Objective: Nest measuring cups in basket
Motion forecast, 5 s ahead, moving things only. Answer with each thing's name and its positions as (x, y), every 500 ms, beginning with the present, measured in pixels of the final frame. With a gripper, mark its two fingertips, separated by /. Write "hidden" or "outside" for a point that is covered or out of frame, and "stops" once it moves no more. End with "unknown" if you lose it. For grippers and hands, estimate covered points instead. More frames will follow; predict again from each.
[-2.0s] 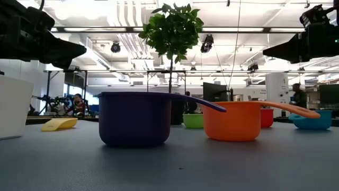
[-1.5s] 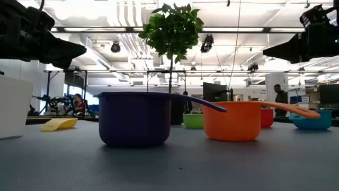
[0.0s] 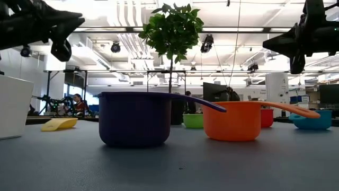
robot's left gripper: (83, 18)/(81, 15) (79, 6)/(77, 3) outside (133, 9)/(134, 4) (162, 24)/(164, 20) (194, 46)/(196, 43) (204, 61)/(211, 52) (206, 74)/(221, 63) (203, 96)/(216, 91) (202, 101)/(214, 97) (203, 110)/(215, 107)
robot's right gripper: (263, 48)/(263, 48) (263, 46)/(263, 46) (263, 36)/(263, 36) stops

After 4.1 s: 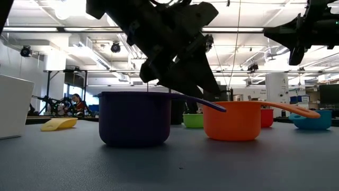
purple measuring cup: (138, 118) (138, 118) (138, 118) (135, 118) (127, 117) (123, 117) (123, 117) (123, 117) (122, 117) (120, 117) (118, 117)
orange measuring cup: (236, 120) (236, 120) (233, 119) (228, 118) (226, 114) (212, 99) (172, 72) (131, 45) (122, 63) (121, 94) (120, 105)
robot's left gripper: (202, 96)/(215, 92) (202, 102)/(214, 98) (203, 109)/(215, 107) (208, 108)/(209, 108) (211, 106)/(211, 106) (214, 83)/(214, 83) (160, 42)/(160, 42) (111, 47)/(111, 47) (109, 64)/(109, 64) (105, 73)/(111, 70) (82, 70)/(87, 68)

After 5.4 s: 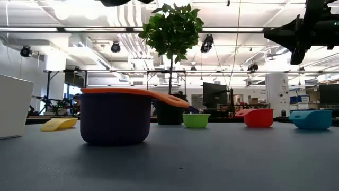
robot's left gripper: (153, 1)/outside (155, 38)/(155, 38) (162, 53)/(162, 53) (140, 93)/(140, 93) (154, 102)/(154, 102) (174, 94)/(174, 94) (174, 53)/(174, 53) (166, 83)/(166, 83) (173, 104)/(173, 104) (178, 101)/(178, 101) (180, 100)/(180, 100)

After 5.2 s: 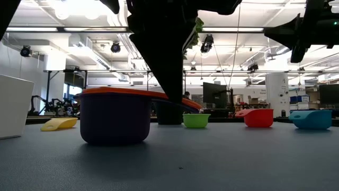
robot's left gripper: (178, 99)/(178, 99) (177, 98)/(177, 98) (176, 86)/(176, 86) outside outside outside (101, 0)/(101, 0) stops
robot's right gripper: (263, 37)/(263, 37) (263, 37)/(263, 37) (263, 37)/(263, 37) (263, 36)/(263, 36) (264, 31)/(264, 31) (251, 34)/(251, 34) (232, 49)/(232, 49) (253, 77)/(253, 78) (245, 96)/(247, 96) (232, 108)/(244, 107) (239, 117)/(246, 115)

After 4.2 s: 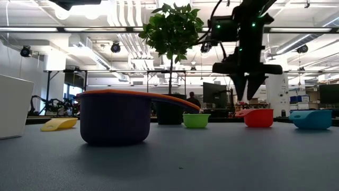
red measuring cup: (257, 118) (258, 117) (259, 117) (248, 100) (230, 71) (208, 49) (181, 40) (157, 38) (133, 58) (131, 64) (122, 98)
robot's right gripper: (237, 102)/(244, 102) (236, 113)/(247, 111) (242, 117)/(244, 117) (234, 106)/(234, 106) (217, 72)/(217, 72) (196, 36)/(196, 36) (167, 29)/(167, 29) (152, 31)/(152, 31) (132, 52)/(132, 52) (130, 58)/(130, 59) (126, 62)/(125, 64)

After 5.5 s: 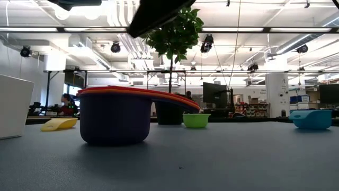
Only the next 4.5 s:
robot's right gripper: (133, 37)/(132, 40) (165, 33)/(165, 33) (193, 47)/(193, 47) (237, 74)/(237, 74) (246, 77)/(246, 77) (266, 80)/(275, 82) (277, 93)/(289, 94) (288, 113)/(301, 111) (292, 117)/(302, 115) (295, 122)/(297, 121)

